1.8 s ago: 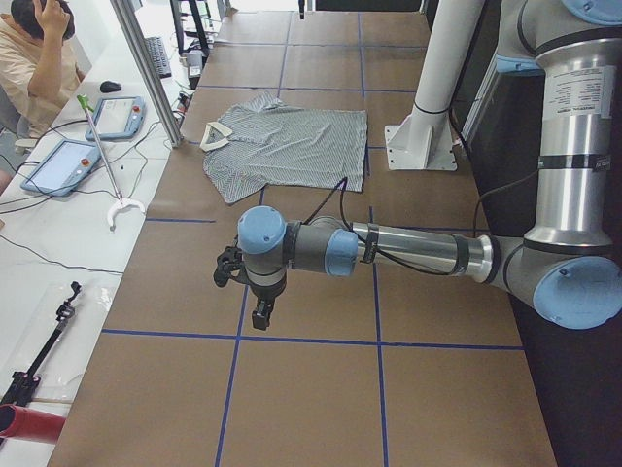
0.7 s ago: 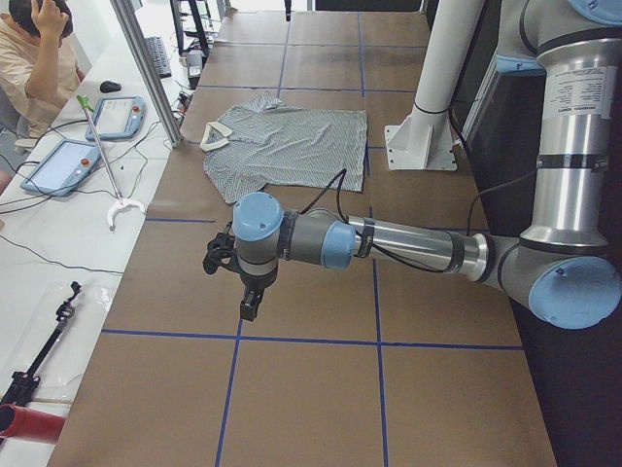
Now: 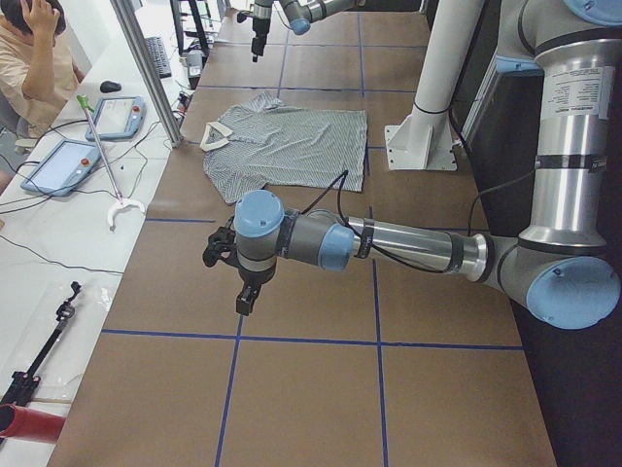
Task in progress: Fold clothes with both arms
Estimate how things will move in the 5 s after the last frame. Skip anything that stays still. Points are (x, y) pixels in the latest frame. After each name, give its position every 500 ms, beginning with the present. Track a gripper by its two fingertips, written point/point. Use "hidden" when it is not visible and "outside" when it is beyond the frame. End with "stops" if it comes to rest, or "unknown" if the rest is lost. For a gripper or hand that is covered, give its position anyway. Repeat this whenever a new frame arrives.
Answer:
robot's left gripper: (249, 309)/(264, 278) (249, 310)/(264, 279) (249, 311)/(265, 279) (248, 309)/(264, 278) (248, 309)/(264, 277) (248, 309)/(264, 278) (248, 308)/(264, 277) (248, 307)/(264, 276) (249, 305)/(265, 273) (247, 297)/(264, 266) (244, 273)/(264, 245)
robot's right gripper: (258, 63)/(263, 57) (250, 86)/(259, 82) (259, 94)/(267, 89) (264, 95)/(270, 90) (265, 97)/(271, 93) (268, 96)/(269, 96) (266, 97)/(266, 97) (263, 105)/(263, 105) (255, 117)/(255, 117) (247, 118)/(247, 118) (244, 112)/(253, 108)

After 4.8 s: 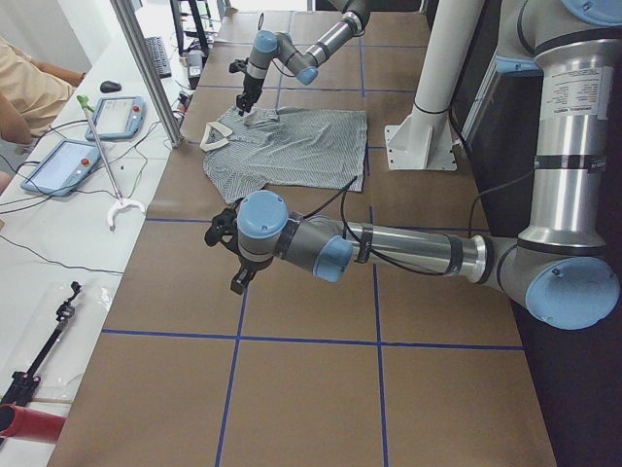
robot's left gripper: (243, 284)/(263, 255) (243, 258)/(260, 229) (238, 214)/(246, 189) (229, 193)/(235, 173) (220, 208)/(226, 192) (226, 208)/(230, 195) (226, 207)/(229, 198) (228, 207)/(230, 198) (229, 206)/(231, 200) (230, 186)/(230, 186) (235, 163)/(235, 162)
robot's right gripper: (242, 117)/(248, 115) (256, 100)/(267, 96) (264, 84)/(273, 79) (274, 80)/(281, 77) stops

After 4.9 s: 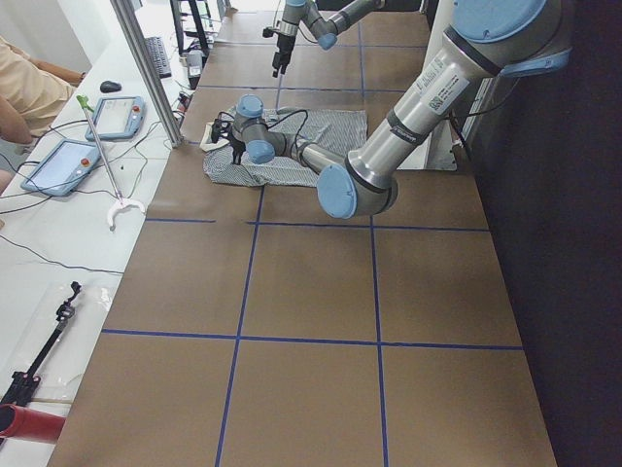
robot's left gripper: (235, 164)/(235, 164) (236, 154)/(236, 154) (242, 155)/(243, 153) (258, 151)/(259, 135) (269, 152)/(270, 136) (270, 156)/(271, 140) (270, 157)/(271, 141) (270, 159)/(271, 143) (270, 162)/(271, 146) (279, 157)/(279, 140) (321, 166)/(318, 151)
robot's right gripper: (276, 80)/(283, 77) (276, 81)/(283, 77) (276, 82)/(283, 78) (282, 87)/(290, 86) (316, 101)/(324, 98) (342, 110)/(352, 105) (357, 116)/(365, 110) (360, 117)/(367, 112) (363, 115)/(363, 115) (363, 113)/(363, 112) (364, 109)/(364, 109)

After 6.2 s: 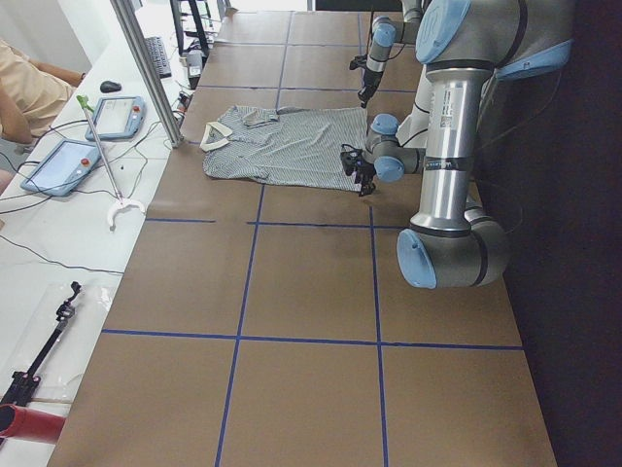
striped polo shirt: (289, 147) (289, 147) (289, 147) (289, 147) (290, 146) (300, 141) (292, 143) (284, 144) (277, 146) (273, 145) (271, 144)
robot's left gripper: (360, 196)/(356, 184) (362, 196)/(358, 185) (363, 196)/(360, 187) (362, 191)/(362, 191) (363, 180)/(363, 180) (390, 161)/(390, 161) (380, 149)/(380, 149) (321, 149)/(321, 148) (270, 161)/(270, 161) (250, 173)/(250, 173) (245, 179)/(245, 179)
robot's right gripper: (364, 109)/(364, 109) (364, 109)/(364, 109) (364, 109)/(364, 109) (364, 109)/(364, 109) (366, 106)/(366, 106) (373, 96)/(373, 96) (358, 88)/(358, 88) (312, 90)/(312, 90) (266, 95)/(266, 95) (247, 100)/(247, 100) (248, 105)/(248, 105)

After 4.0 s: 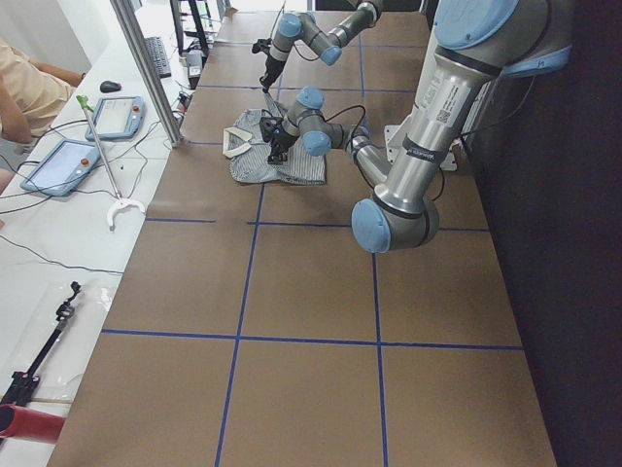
robot's left gripper: (271, 161)/(271, 161) (251, 173)/(251, 172) (246, 179)/(245, 179) (243, 179)/(243, 179) (242, 183)/(241, 180) (242, 181)/(241, 174) (242, 178)/(241, 169) (242, 179)/(241, 171) (244, 179)/(242, 171) (245, 181)/(243, 173) (246, 185)/(245, 176)
robot's right gripper: (267, 95)/(267, 95) (247, 100)/(247, 100) (248, 104)/(248, 104) (252, 110)/(252, 110) (250, 109)/(251, 108) (249, 103)/(254, 101) (282, 102)/(290, 98) (299, 107)/(307, 104) (305, 111)/(312, 108) (308, 112)/(310, 111) (310, 106)/(310, 106)

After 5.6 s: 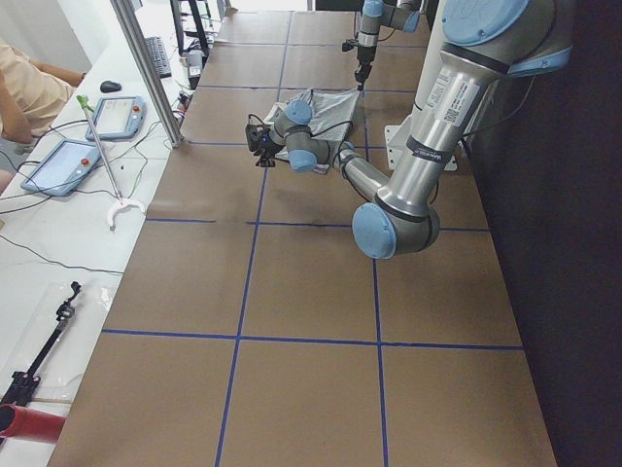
striped polo shirt: (312, 129) (319, 128) (327, 127) (332, 126) (332, 126) (332, 126) (332, 126) (331, 126) (329, 127) (307, 140) (285, 153)
robot's left gripper: (257, 167)/(255, 158) (292, 158)/(289, 147) (321, 158)/(318, 148) (335, 167)/(331, 157) (340, 169)/(336, 159) (340, 169)/(336, 161) (339, 170)/(335, 163) (335, 167)/(335, 167) (315, 163)/(315, 163) (256, 163)/(256, 163) (211, 173)/(211, 172)
robot's right gripper: (358, 92)/(358, 92) (390, 94)/(390, 94) (371, 89)/(377, 86) (343, 81)/(354, 77) (335, 82)/(345, 78) (328, 78)/(339, 75) (327, 77)/(337, 73) (327, 75)/(337, 72) (325, 74)/(336, 71) (323, 72)/(333, 69) (318, 72)/(329, 70)

